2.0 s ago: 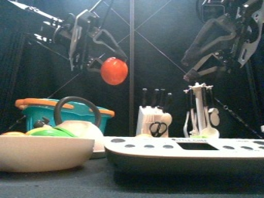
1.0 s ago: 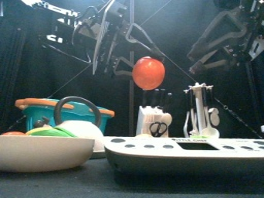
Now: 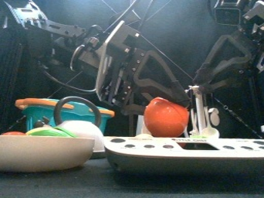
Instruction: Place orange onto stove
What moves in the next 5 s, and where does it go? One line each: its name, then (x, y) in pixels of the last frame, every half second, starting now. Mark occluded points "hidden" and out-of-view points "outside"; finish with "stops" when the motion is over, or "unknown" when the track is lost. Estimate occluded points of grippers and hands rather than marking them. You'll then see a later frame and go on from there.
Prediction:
orange toy fruit: (166, 118) (169, 112) (170, 110) (173, 117) (156, 116) (113, 111) (41, 131) (15, 120) (11, 110) stops
robot's left gripper: (158, 96) (159, 96) (162, 86) (163, 90) (164, 91) (164, 91) (164, 91) (163, 91) (163, 91) (153, 79) (139, 67)
robot's right gripper: (212, 73) (212, 74) (212, 74) (212, 74) (211, 74) (212, 75) (212, 75) (212, 75) (212, 75) (212, 75) (208, 68)

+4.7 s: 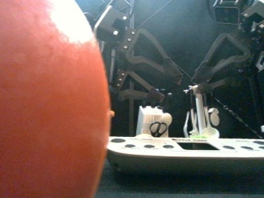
orange toy fruit: (12, 110) (12, 110) (12, 110) (12, 110) (12, 110) (14, 110) (23, 115) (53, 113) (88, 50) (114, 59) (137, 86)
robot's left gripper: (150, 76) (116, 46) outside outside outside outside outside (14, 71) (36, 1) (148, 90) (151, 103)
robot's right gripper: (210, 72) (208, 69) (205, 71) (202, 70) (202, 69) (201, 73) (201, 74) (201, 74) (200, 74) (207, 84) (208, 86)

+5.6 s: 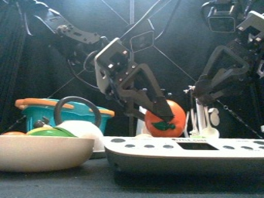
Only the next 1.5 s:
orange toy fruit: (165, 119) (172, 119) stops
robot's left gripper: (151, 106) (152, 102) (153, 95) (155, 80)

